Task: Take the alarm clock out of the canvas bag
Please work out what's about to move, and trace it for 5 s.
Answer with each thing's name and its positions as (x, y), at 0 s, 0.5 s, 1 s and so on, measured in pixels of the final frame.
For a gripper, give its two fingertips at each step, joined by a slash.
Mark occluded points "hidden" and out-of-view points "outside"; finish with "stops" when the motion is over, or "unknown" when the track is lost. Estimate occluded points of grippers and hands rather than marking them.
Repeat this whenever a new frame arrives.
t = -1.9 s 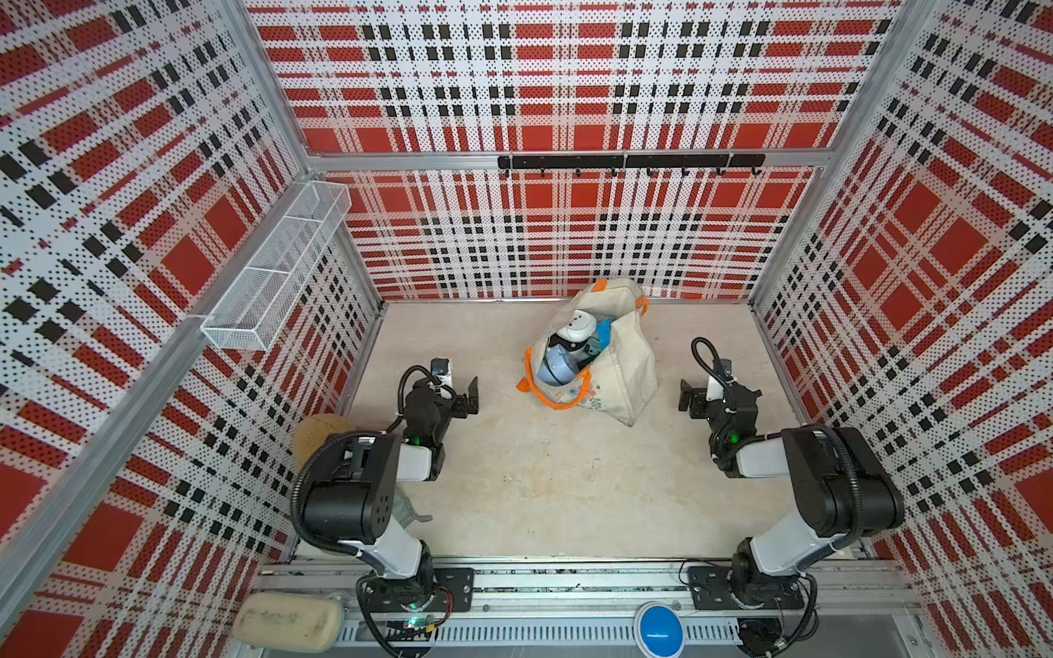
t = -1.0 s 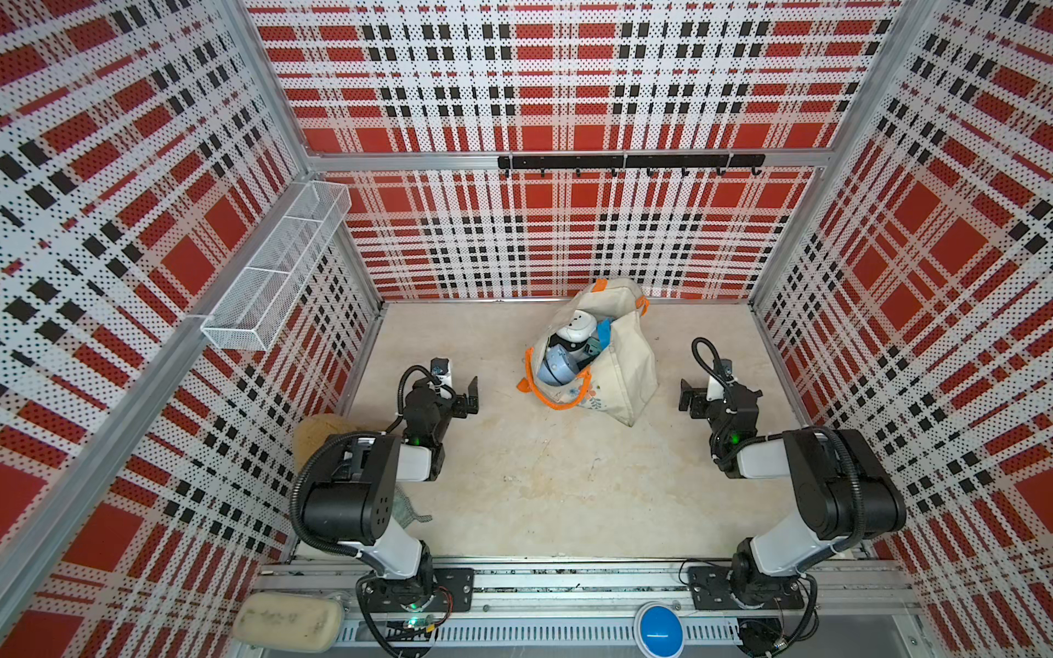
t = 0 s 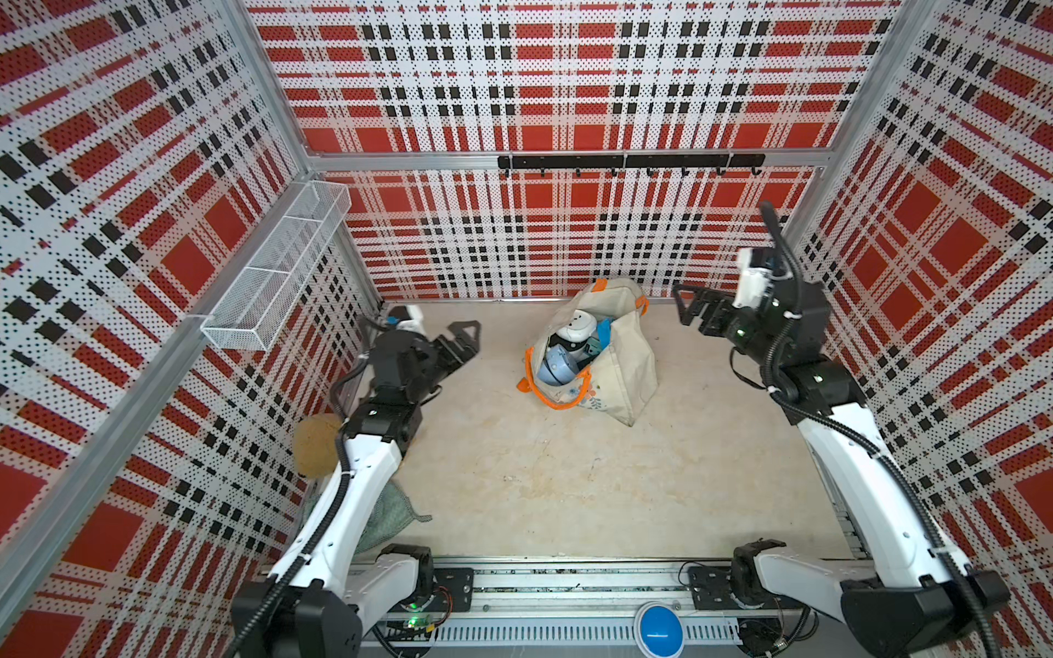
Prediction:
robot's left gripper: (450, 344)/(478, 324) (513, 380)/(552, 374) (518, 405)/(535, 401) (531, 397)/(535, 396) (532, 396)/(534, 395) (528, 392)/(530, 392) (528, 392)/(530, 392) (529, 391)/(530, 391) stops
robot's right gripper: (674, 288)/(711, 294) (578, 339)/(613, 325) (565, 369)/(595, 360) (553, 371)/(585, 357) (539, 363)/(566, 347) (542, 380)/(572, 361) (543, 382)/(571, 364) (552, 376)/(572, 364) (554, 370)/(570, 361) (562, 358)/(578, 350) (553, 359)/(578, 345)

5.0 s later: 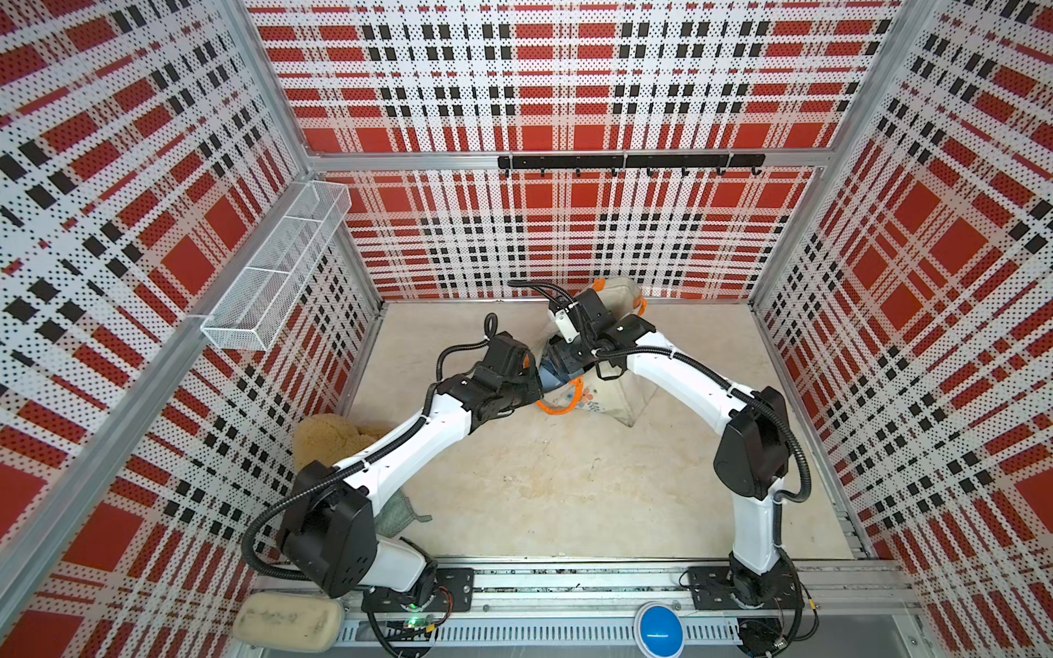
cream canvas bag with orange handles: (594, 354) (594, 354) (594, 354) (584, 361) (535, 381) (525, 385) stops
light blue square alarm clock: (556, 370) (555, 370) (555, 370) (571, 340) (633, 314) (663, 347) (657, 383) (634, 415) (599, 443) (558, 469) (526, 483)
robot's left gripper: (534, 386)/(536, 385) (534, 386)/(536, 386) (533, 387)/(535, 387) (516, 381)/(517, 380) (450, 378)/(452, 377) (433, 365)/(460, 354) (496, 338)/(531, 337) (509, 342)/(546, 345) (480, 338)/(520, 335) (418, 343)/(460, 329) (410, 352)/(452, 335)
robot's right gripper: (553, 359)/(578, 345) (555, 369)/(578, 354) (559, 364)/(572, 356) (559, 335)/(573, 327) (621, 299)/(636, 299) (668, 347)/(680, 353) (658, 373)/(669, 380) (633, 418)/(643, 422) (600, 446)/(610, 447) (560, 467)/(573, 472) (524, 477)/(540, 486)

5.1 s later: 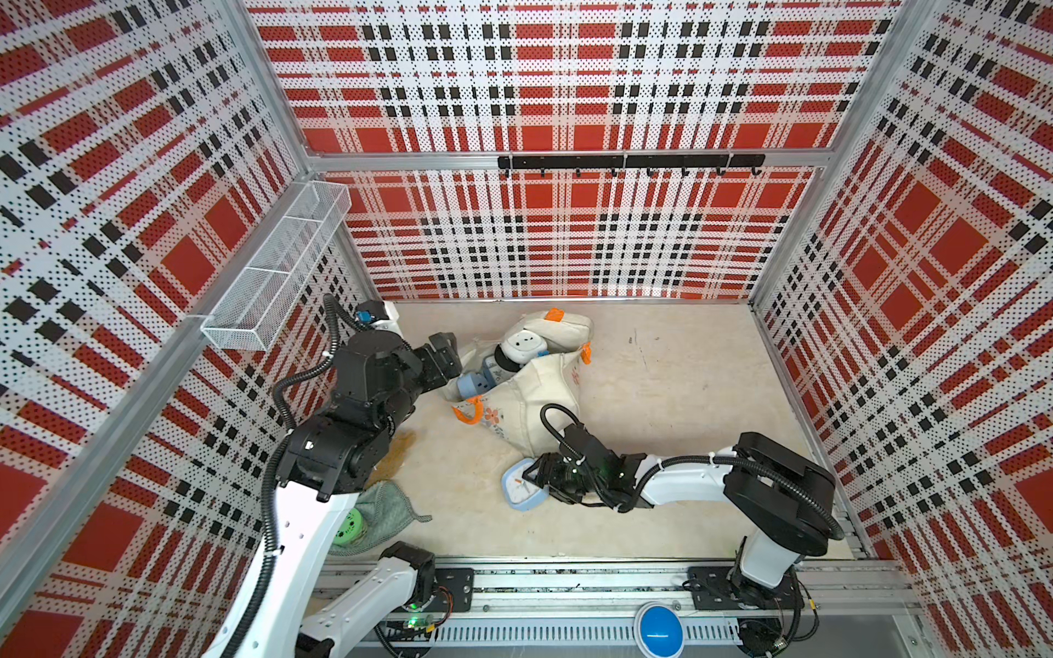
robot's left gripper: (411, 353)/(453, 337) (415, 363)/(457, 346) (436, 381)/(473, 361) (472, 405)/(504, 382) (489, 414)/(513, 392) (498, 425)/(513, 412) stops
robot's right gripper: (524, 475)/(541, 486) (543, 470)/(569, 485) (542, 310)/(568, 314) (532, 369)/(548, 366) (545, 417)/(563, 413) (538, 407)/(564, 403) (524, 370)/(545, 369) (527, 373)/(543, 373) (523, 369)/(535, 370) stops

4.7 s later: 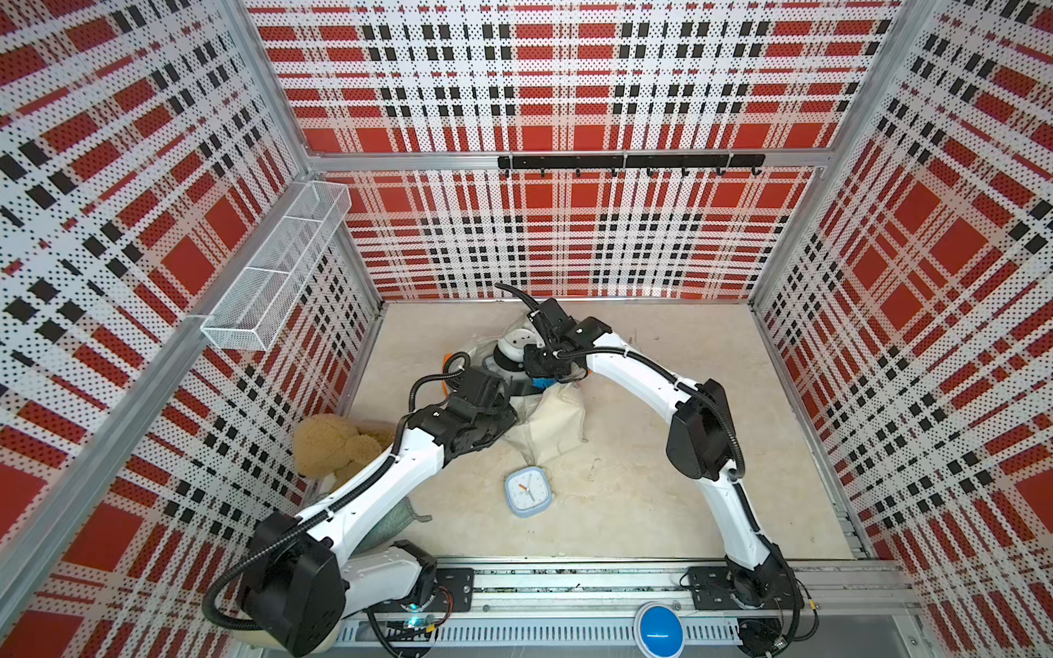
bright blue round alarm clock: (543, 378) (547, 372) (548, 370) (545, 374) (541, 377) (538, 378) (538, 378) (539, 378) (539, 378) (550, 370) (575, 349)
robot's right gripper: (528, 369)/(535, 369) (530, 360)/(536, 360) (526, 341)/(542, 342) (522, 358)/(538, 361) (521, 364)/(535, 367) (517, 368)/(531, 370) (514, 363)/(529, 364) (518, 364)/(533, 365) (521, 367)/(528, 368) (526, 368)/(528, 368) (533, 344)/(534, 345)

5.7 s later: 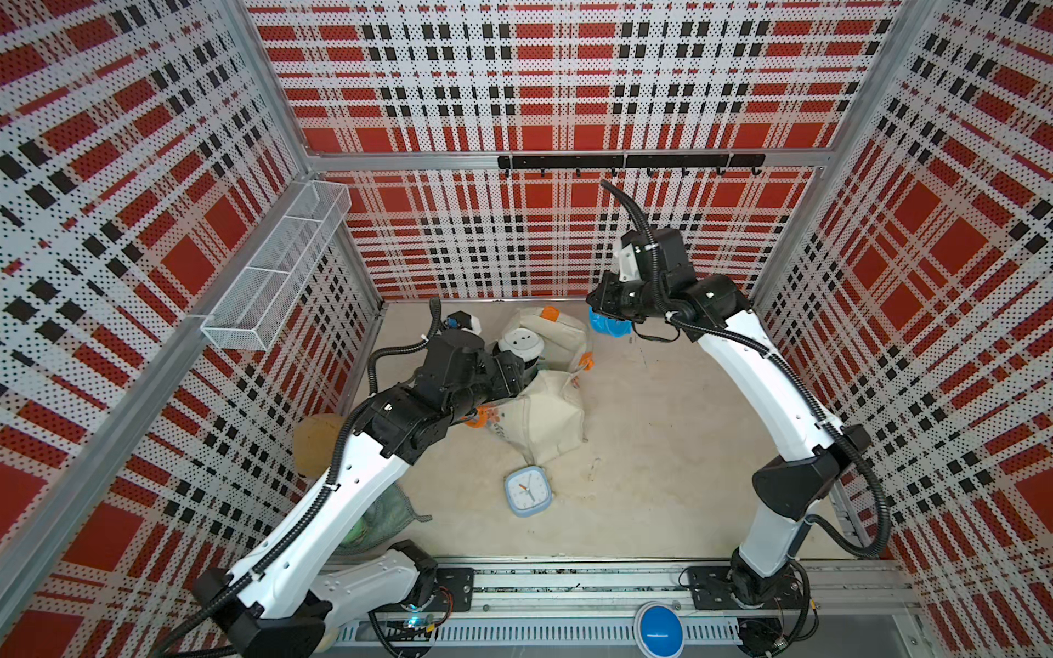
bright blue round alarm clock: (610, 319) (624, 357) (618, 382) (597, 382) (598, 383) (604, 385) (606, 391) stops
robot's left gripper: (490, 373)/(524, 363) (525, 370)/(561, 372) (537, 377)/(573, 380) (539, 376)/(575, 378) (540, 377)/(576, 379) (546, 374)/(582, 376) (553, 373)/(590, 375) (510, 374)/(546, 366) (491, 421)/(520, 403) (490, 434)/(517, 413) (485, 436)/(513, 415)
robot's right gripper: (586, 299)/(588, 300) (636, 353)/(638, 354) (604, 360)/(604, 362) (582, 354)/(588, 360) (594, 360)/(603, 367) (612, 375)/(622, 381) (620, 394)/(632, 401) (613, 344)/(630, 350) (528, 325)/(551, 318) (506, 364)/(528, 344) (505, 362)/(527, 340)

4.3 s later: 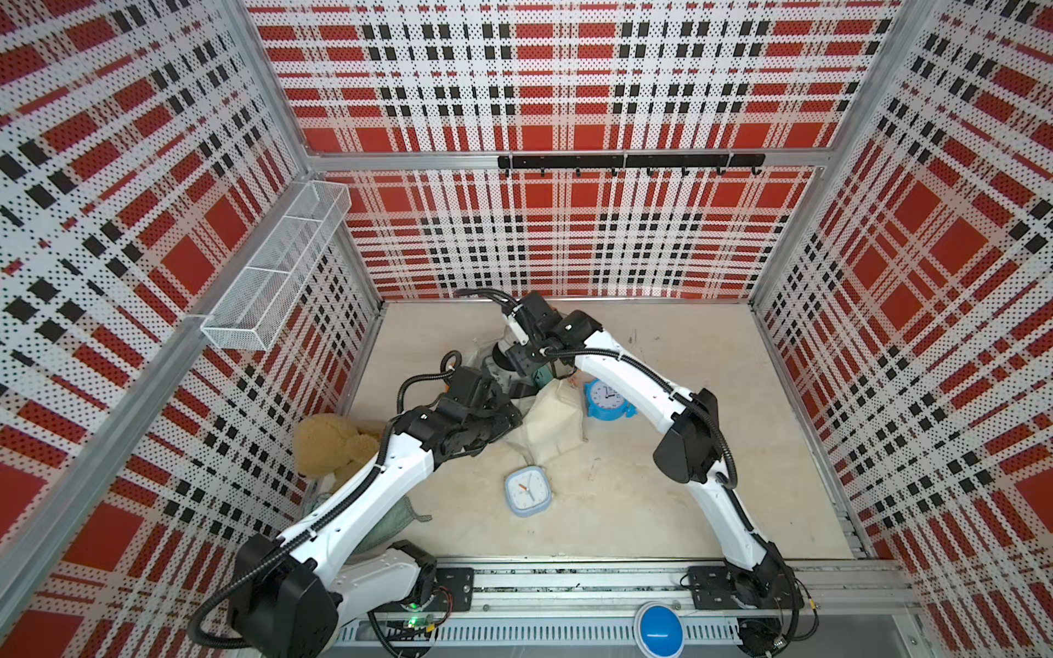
robot's right gripper: (513, 362)/(536, 346) (503, 358)/(526, 337) (509, 356)/(530, 337) (510, 350)/(528, 334) (517, 341)/(535, 326) (520, 338)/(536, 323) (522, 336)/(531, 328) (529, 338)/(537, 331) (526, 350)/(547, 330) (539, 390)/(563, 372) (538, 406)/(568, 392)

